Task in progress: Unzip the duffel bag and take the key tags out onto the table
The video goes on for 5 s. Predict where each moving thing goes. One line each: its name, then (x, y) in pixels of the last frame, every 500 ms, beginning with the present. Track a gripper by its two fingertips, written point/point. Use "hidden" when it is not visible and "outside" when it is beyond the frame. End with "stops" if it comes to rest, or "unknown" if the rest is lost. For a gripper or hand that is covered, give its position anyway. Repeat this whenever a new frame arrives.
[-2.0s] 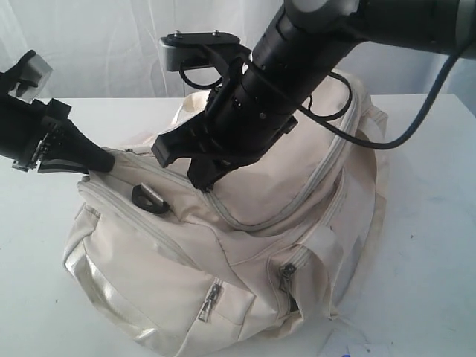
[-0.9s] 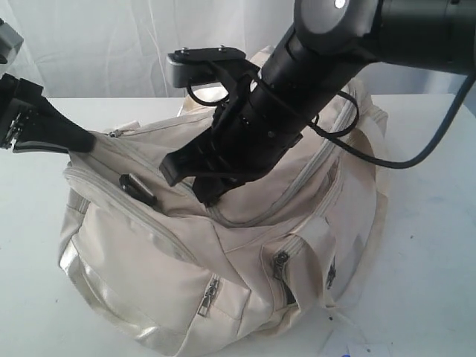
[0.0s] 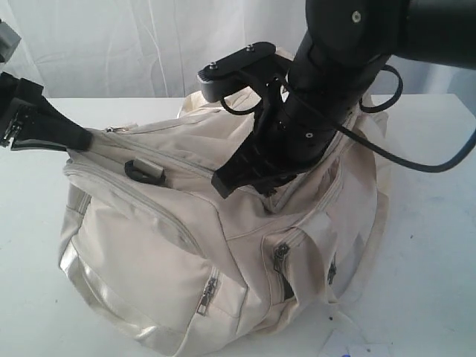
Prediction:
cream duffel bag: (228, 210) (219, 204) (219, 204) (219, 204) (219, 204) (219, 204) (221, 205) stops
robot's left gripper: (85, 146)/(91, 141) (66, 133)/(73, 129) (59, 140)/(84, 125) (76, 102)/(96, 90) (59, 250)/(91, 238) (105, 227)/(132, 189) (141, 254)/(168, 208) (160, 266)/(190, 221) (164, 242)/(172, 231) (157, 245)/(164, 239) (153, 244)/(160, 239)
robot's right gripper: (267, 189)/(272, 186) (353, 216)/(353, 216) (269, 269)/(269, 269) (251, 203)/(251, 203) (216, 245)/(216, 245) (195, 260)/(195, 260) (212, 227)/(212, 227) (240, 192)/(240, 192) (246, 202)/(246, 202) (235, 190)/(237, 188) (205, 212)/(230, 187)

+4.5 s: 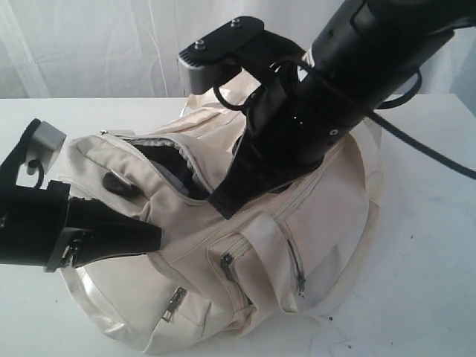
cream duffel bag: (222, 208) (222, 208) (222, 208) (222, 208) (222, 208) (222, 208) (217, 205) (200, 192) (197, 187) stops
robot's left gripper: (157, 245)/(164, 239) (153, 244)/(160, 239) (153, 243)/(161, 239) (152, 234)/(160, 230) (147, 247)/(154, 244) (144, 269)/(151, 268) (112, 281)/(121, 279) (46, 217)/(59, 217) outside outside/(20, 207) (117, 125)/(132, 150)
robot's right gripper: (235, 190)/(237, 188) (205, 212)/(230, 187) (224, 210)/(231, 202) (263, 174)/(266, 170) (318, 133)/(320, 130) (354, 105)/(356, 103) (355, 97)/(357, 96) (351, 99)/(354, 97) (359, 100)/(361, 99) (354, 93)/(406, 66) (399, 54)/(466, 35)

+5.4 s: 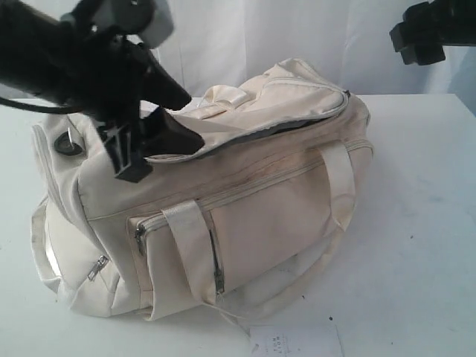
cream duffel bag: (197, 187) (190, 199) (183, 210) (177, 219) (179, 220) (179, 220) (179, 219) (179, 219) (179, 214) stops
robot's left gripper: (185, 105)/(203, 148) (234, 112)/(252, 162) (235, 203)/(234, 209) (182, 206)/(179, 212) (184, 190)/(175, 220) (202, 169)/(198, 208) (184, 164)/(186, 170) (177, 131)/(185, 162) (161, 102)/(163, 107) stops
robot's right gripper: (406, 57)/(474, 37) (404, 54)/(472, 34) (403, 53)/(471, 33) (396, 58)/(463, 40) (326, 82)/(374, 66) (294, 137)/(331, 134) (324, 130)/(360, 114) (339, 139)/(364, 117) (330, 163)/(348, 138) (320, 166)/(331, 134) (308, 169)/(313, 135)

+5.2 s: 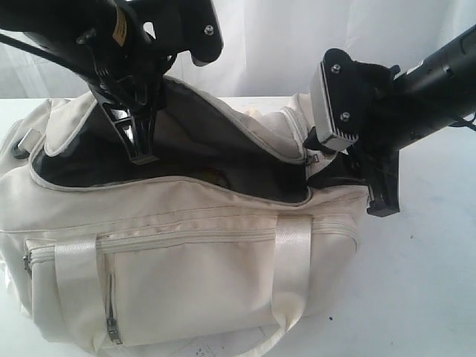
robot's left gripper: (160, 101)/(161, 105) (160, 101)/(162, 105) (160, 100)/(162, 105) (168, 141)/(169, 146) (172, 161)/(172, 166) (168, 170)/(168, 175) (167, 209)/(167, 214) (170, 208)/(170, 213) (171, 208)/(171, 213) (171, 208)/(171, 213) (180, 204)/(180, 209)
robot's right gripper: (310, 183)/(307, 146) (313, 170)/(309, 137) (308, 159)/(307, 150) (314, 130)/(314, 123) (319, 110)/(319, 110) (322, 92)/(322, 92) (295, 125)/(324, 131) (285, 130)/(313, 139) (282, 133)/(299, 141) (289, 131)/(295, 133) (294, 116)/(300, 118)

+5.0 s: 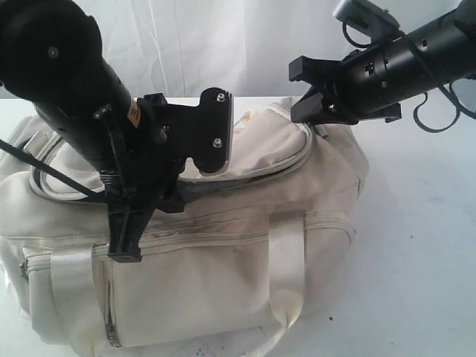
robot's left gripper: (180, 204)/(180, 209) (181, 204)/(181, 209) (181, 204)/(181, 208) (178, 196)/(178, 201) (175, 186)/(174, 191) (168, 166)/(168, 172) (169, 149)/(169, 154) (162, 137)/(162, 143) (156, 148)/(156, 154) (158, 156)/(159, 161) (164, 109)/(165, 115)
robot's right gripper: (294, 116)/(300, 118) (288, 113)/(293, 114) (278, 104)/(281, 106) (273, 92)/(276, 93) (271, 102)/(274, 104) (269, 90)/(272, 92) (273, 88)/(276, 89) (270, 93)/(274, 94) (274, 88)/(292, 92) (281, 43)/(323, 44) (307, 38)/(335, 37)

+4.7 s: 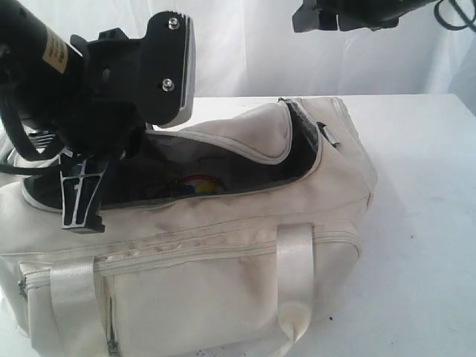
cream duffel bag: (180, 225) (180, 214) (180, 201) (176, 202) (176, 205) (177, 206) (177, 204) (177, 202) stops
robot's left gripper: (162, 158)/(162, 163) (175, 52)/(176, 58) (146, 28)/(151, 41) (102, 0)/(129, 48) (82, 1)/(123, 35) (107, 38)/(143, 74) (102, 7)/(136, 54) (93, 8)/(127, 56) (90, 6)/(134, 63) (125, 37)/(173, 80) (96, 19)/(145, 69)
robot's right gripper: (294, 27)/(337, 27) (314, 62)/(337, 60) (302, 93)/(323, 92) (293, 92)/(314, 92) (226, 104)/(234, 104) (192, 120)/(196, 120) (211, 71)/(216, 71) (236, 65)/(241, 65) (219, 85)/(224, 85) (204, 81)/(209, 81) (209, 76)/(214, 76)

